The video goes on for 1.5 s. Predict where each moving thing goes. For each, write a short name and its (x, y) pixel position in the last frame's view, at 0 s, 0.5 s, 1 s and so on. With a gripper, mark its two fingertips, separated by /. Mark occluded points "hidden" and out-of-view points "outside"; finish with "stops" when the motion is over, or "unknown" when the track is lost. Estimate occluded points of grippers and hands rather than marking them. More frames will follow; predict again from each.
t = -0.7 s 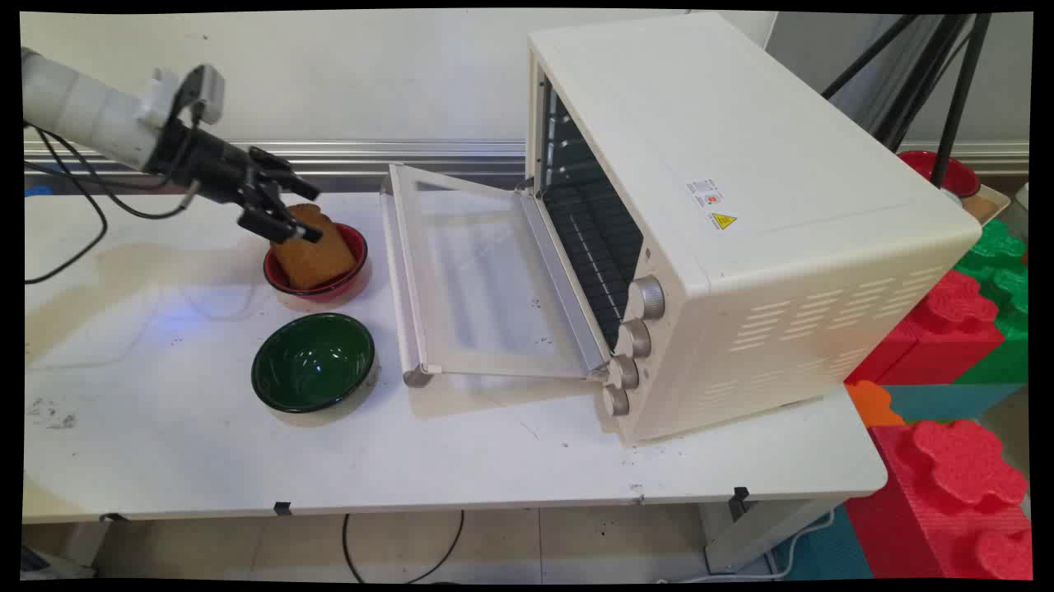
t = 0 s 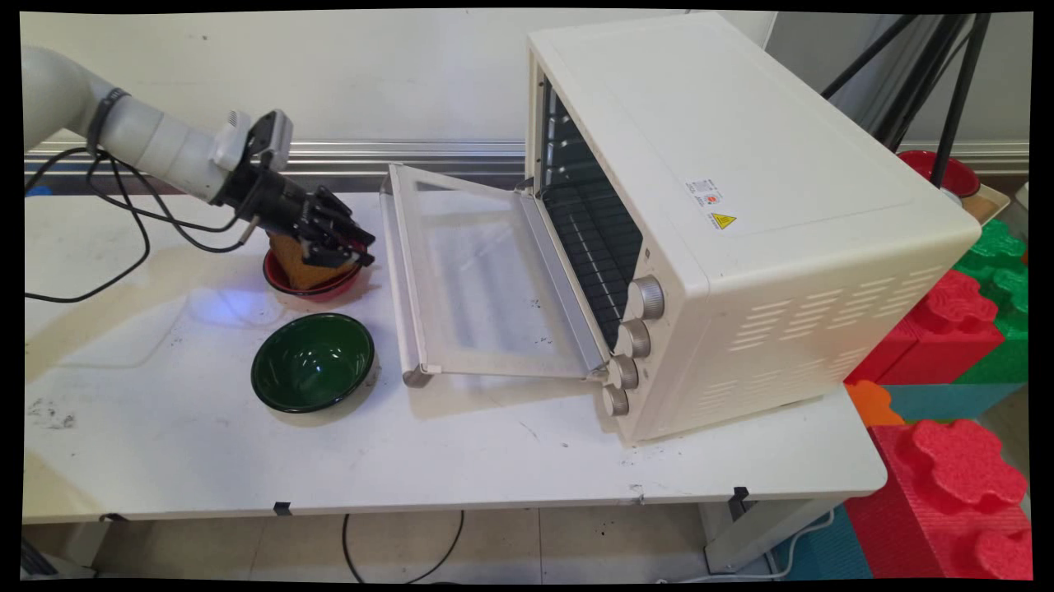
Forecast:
glass oven door with handle: (483, 276) (484, 272) (496, 254) (509, 240)
black robot gripper: (372, 238)/(371, 261) (392, 230)/(395, 243) (422, 200)/(424, 212) (441, 171)/(443, 184)

